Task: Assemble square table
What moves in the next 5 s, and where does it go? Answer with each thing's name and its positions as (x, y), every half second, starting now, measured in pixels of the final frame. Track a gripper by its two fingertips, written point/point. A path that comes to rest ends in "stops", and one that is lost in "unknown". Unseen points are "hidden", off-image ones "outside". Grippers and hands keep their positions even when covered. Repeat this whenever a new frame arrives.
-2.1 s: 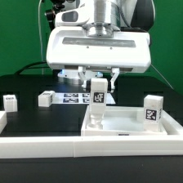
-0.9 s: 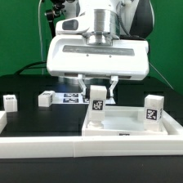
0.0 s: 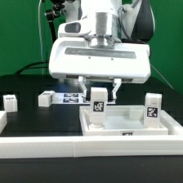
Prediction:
white table leg: (98, 109) (98, 109) (98, 109) (98, 109) (98, 109) (98, 109) (97, 109) (97, 109) (101, 109) (105, 109) (106, 109)
white table leg: (153, 112) (153, 112) (153, 112) (153, 112) (153, 112) (153, 112) (153, 112) (153, 111) (154, 109) (154, 108) (154, 108)
gripper: (92, 100)/(106, 101) (83, 100)/(115, 102) (79, 92)/(113, 94) (80, 96)/(113, 97) (80, 97)/(114, 95) (82, 97)/(116, 95) (80, 97)/(113, 96) (89, 97)/(104, 96) (95, 97)/(109, 98) (103, 96)/(112, 99) (107, 96)/(113, 99)

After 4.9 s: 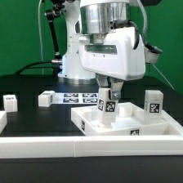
white table leg: (108, 109) (102, 109) (102, 109) (101, 109) (101, 109) (103, 109) (106, 110) (108, 110) (114, 110) (121, 110) (124, 110)
white square tabletop: (117, 120) (117, 120) (117, 120) (117, 120) (117, 120) (115, 120) (113, 120) (112, 120) (104, 120) (99, 120) (99, 121)
white table leg: (154, 108) (154, 108) (154, 108) (154, 108) (154, 108) (152, 106) (150, 105) (148, 104) (138, 100) (132, 99) (128, 98)
gripper: (106, 96)/(113, 99) (101, 96)/(117, 101) (96, 98)/(122, 101) (91, 98)/(124, 98) (87, 100)/(121, 98) (94, 100)/(115, 98) (96, 100)/(111, 98) (101, 100)/(115, 100) (110, 99)/(121, 101) (117, 99)/(125, 101) (123, 98)/(127, 101)

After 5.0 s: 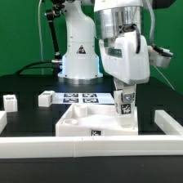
white table leg: (124, 110) (125, 110) (126, 110) (127, 110) (127, 110) (128, 110) (132, 110) (140, 110) (148, 110) (153, 110) (158, 110)
white square tabletop: (99, 121) (99, 121) (100, 121) (100, 121) (100, 121) (101, 121) (104, 122) (110, 122) (116, 122) (121, 122) (126, 121)
white table leg: (128, 98) (127, 98) (127, 98) (127, 98) (127, 98) (127, 98) (128, 97) (129, 97) (131, 97) (135, 96) (140, 96)
gripper: (123, 98)/(127, 101) (121, 97)/(131, 102) (118, 98)/(143, 101) (114, 100)/(147, 100) (112, 101)/(146, 99) (121, 101)/(136, 99) (121, 100)/(136, 100) (131, 100)/(143, 101) (144, 99)/(152, 101) (154, 98)/(157, 101) (158, 98)/(158, 101)

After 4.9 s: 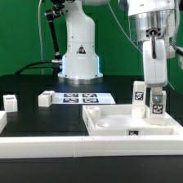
white table leg: (139, 96) (142, 96) stops
gripper: (158, 98)/(158, 101) (159, 96)/(159, 103) (153, 96)/(165, 103) (148, 96)/(172, 101) (145, 98)/(176, 100) (145, 98)/(172, 99) (152, 99)/(166, 99) (153, 98)/(166, 100) (156, 99)/(166, 101) (160, 99)/(164, 102) (162, 99)/(162, 102)

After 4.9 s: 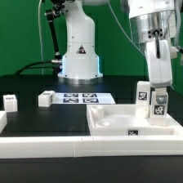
gripper: (162, 99)/(163, 102) (163, 99)/(161, 102) (163, 97)/(162, 104) (157, 98)/(168, 104) (151, 98)/(175, 102) (145, 100)/(176, 101) (151, 100)/(165, 101) (151, 100)/(164, 101) (153, 100)/(161, 102) (158, 99)/(160, 103) (160, 99)/(158, 103)

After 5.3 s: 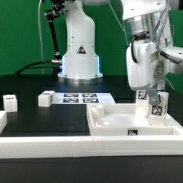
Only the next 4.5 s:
gripper: (160, 99)/(157, 103) (160, 98)/(156, 105) (156, 98)/(162, 105) (151, 97)/(171, 103) (146, 98)/(175, 101) (142, 99)/(175, 100) (151, 100)/(165, 100) (152, 99)/(164, 101) (156, 99)/(163, 102) (160, 99)/(162, 102)

